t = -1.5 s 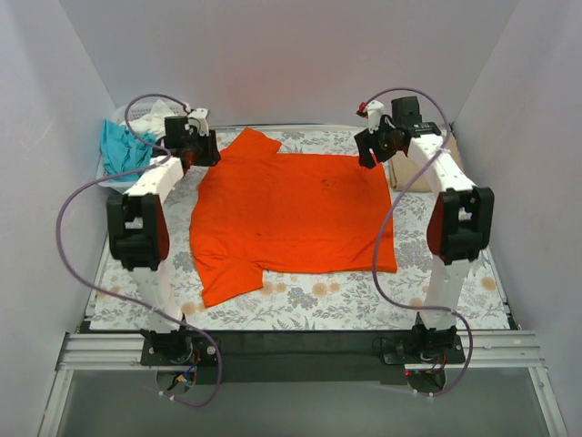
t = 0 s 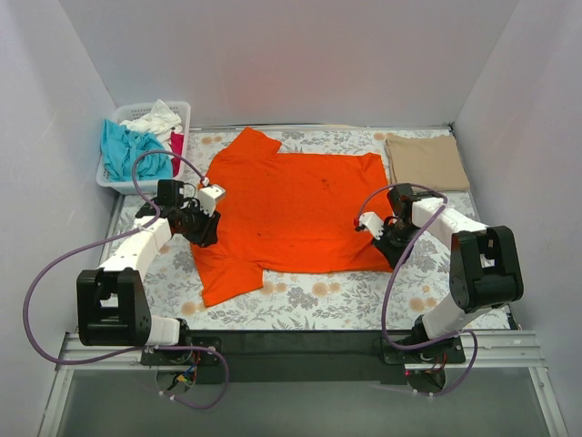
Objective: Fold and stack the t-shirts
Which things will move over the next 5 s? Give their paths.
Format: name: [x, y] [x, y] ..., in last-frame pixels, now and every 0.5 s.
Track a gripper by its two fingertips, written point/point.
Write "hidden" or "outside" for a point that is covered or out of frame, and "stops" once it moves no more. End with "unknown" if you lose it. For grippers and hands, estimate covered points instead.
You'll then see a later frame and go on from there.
orange t-shirt: [287, 215] [290, 218] [293, 221] [295, 223] [295, 223] [293, 229] [290, 231] stops
robot's left gripper: [210, 236]/[217, 241] [210, 235]/[217, 240] [211, 246]/[217, 250] [206, 278]/[208, 281] [207, 252]/[211, 256] [206, 262]/[210, 266] [202, 243]/[212, 250] [216, 166]/[228, 169] [215, 167]/[227, 169] [212, 166]/[225, 168] [205, 167]/[217, 168]
robot's right gripper: [392, 268]/[393, 267] [397, 270]/[397, 269] [402, 290]/[404, 282] [389, 255]/[394, 244] [379, 238]/[385, 228] [373, 245]/[378, 237] [369, 222]/[375, 213] [373, 160]/[381, 154] [375, 161]/[384, 157] [375, 168]/[382, 166] [376, 167]/[377, 167]

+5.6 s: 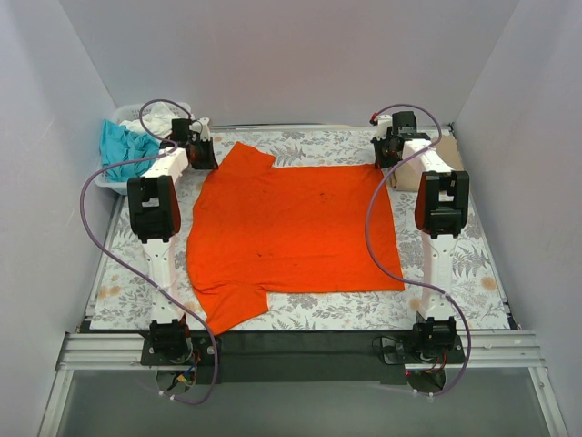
orange t-shirt: [289, 232] [289, 232] [289, 230] [290, 236] [288, 244] stops
robot's left gripper: [217, 167]/[219, 167] [213, 162]/[215, 162] [211, 157]/[213, 157] [202, 166]/[204, 167] [204, 203]/[206, 204] [197, 167]/[209, 170] [217, 176]/[229, 178] [222, 177]/[233, 180] [225, 182]/[229, 183] [227, 179]/[229, 179] [230, 227]/[231, 228]
robot's right gripper: [375, 167]/[376, 167] [377, 165]/[378, 165] [382, 159]/[383, 159] [390, 169]/[391, 168] [386, 196]/[387, 195] [381, 195]/[389, 190] [382, 186]/[389, 182] [382, 188]/[390, 184] [382, 185]/[390, 182] [382, 187]/[391, 182] [384, 184]/[395, 178]

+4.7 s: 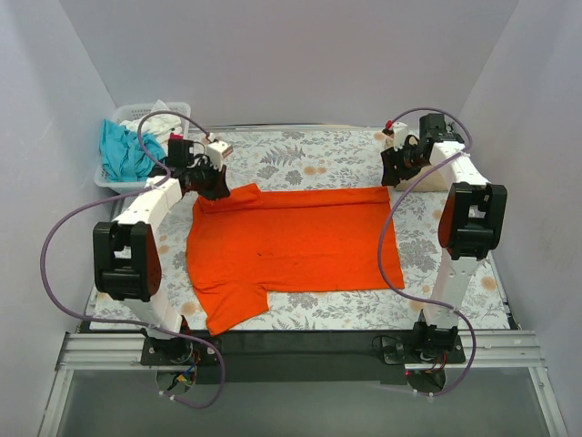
robot's left gripper: [229, 193]/[230, 194] [229, 239]/[231, 241] [228, 227]/[236, 234] [243, 215]/[253, 221] [254, 210]/[263, 216] [259, 225]/[260, 226] [259, 238]/[262, 241] [258, 237]/[262, 241] [257, 235]/[261, 239] [256, 234]/[261, 239] [252, 232]/[256, 236]
robot's right gripper: [383, 184]/[394, 178] [384, 184]/[395, 178] [386, 187]/[395, 180] [378, 197]/[388, 190] [380, 201]/[383, 199] [385, 193]/[391, 188] [373, 186]/[378, 182] [374, 196]/[379, 192] [381, 201]/[382, 200] [381, 201]/[386, 196] [384, 216]/[387, 213]

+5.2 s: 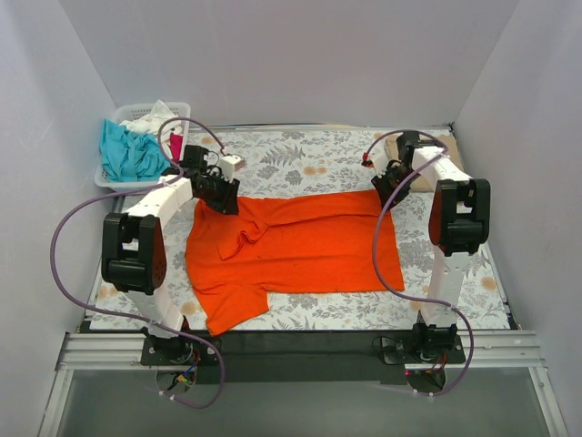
orange t-shirt: [289, 249] [289, 248] [286, 237] [286, 228] stops
robot's left gripper: [234, 210]/[240, 213] [217, 206]/[223, 208] [209, 196]/[215, 197] [214, 184]/[224, 185] [257, 196]/[263, 201] [256, 216]/[262, 221] [261, 215]/[262, 217] [266, 216]/[273, 220] [214, 218]/[223, 228] [196, 270]/[203, 283] [193, 257]/[202, 268]
robot's right gripper: [383, 211]/[386, 208] [372, 193]/[376, 191] [371, 194]/[375, 191] [364, 186]/[371, 181] [362, 186]/[368, 181] [371, 193]/[378, 190] [372, 193]/[378, 190] [372, 195]/[379, 190] [382, 239]/[388, 231] [387, 265]/[391, 255] [383, 263]/[387, 254]

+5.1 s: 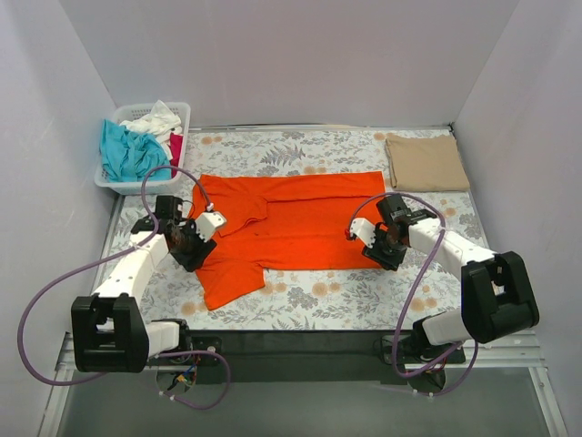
orange t-shirt: [286, 227] [286, 227] [286, 227] [286, 227] [286, 223] [286, 218] [285, 213] [285, 210] stops
robot's left gripper: [191, 255]/[201, 266] [191, 254]/[201, 265] [191, 254]/[201, 265] [193, 260]/[203, 270] [195, 264]/[196, 266] [193, 243]/[194, 245] [195, 217]/[197, 218] [195, 212]/[204, 217] [210, 237]/[218, 244] [223, 250]/[232, 258] [224, 246]/[226, 248]
robot's right gripper: [385, 268]/[389, 259] [389, 273]/[392, 264] [387, 268]/[390, 259] [389, 266]/[390, 264] [390, 265]/[390, 264] [391, 241]/[392, 240] [390, 212]/[390, 211] [382, 210]/[386, 202] [382, 199]/[387, 192] [378, 217]/[383, 211] [378, 220]/[383, 214]

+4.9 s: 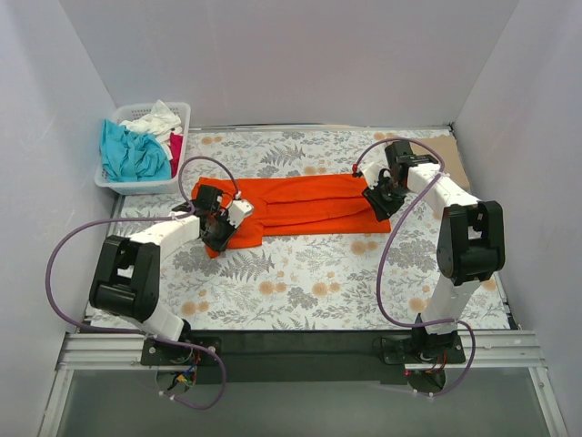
orange t-shirt: [285, 208] [287, 206] [287, 206] [287, 206] [287, 206] [287, 206] [287, 206] [287, 206] [288, 211] [289, 216] [291, 231]
robot's left gripper: [224, 247]/[226, 249] [231, 182]/[233, 183] [230, 184]/[232, 185] [228, 177]/[237, 182] [223, 181]/[233, 185] [230, 184]/[238, 188] [234, 188]/[236, 189] [232, 212]/[235, 214] [231, 211]/[239, 213] [228, 221]/[230, 221] [222, 222]/[225, 222]
robot's right gripper: [378, 220]/[383, 215] [379, 220]/[385, 214] [378, 222]/[385, 214] [377, 222]/[385, 213] [377, 223]/[385, 213] [377, 223]/[385, 213] [377, 222]/[385, 213] [377, 219]/[385, 211] [368, 196]/[375, 190] [363, 209]/[367, 205] [358, 269]/[360, 263]

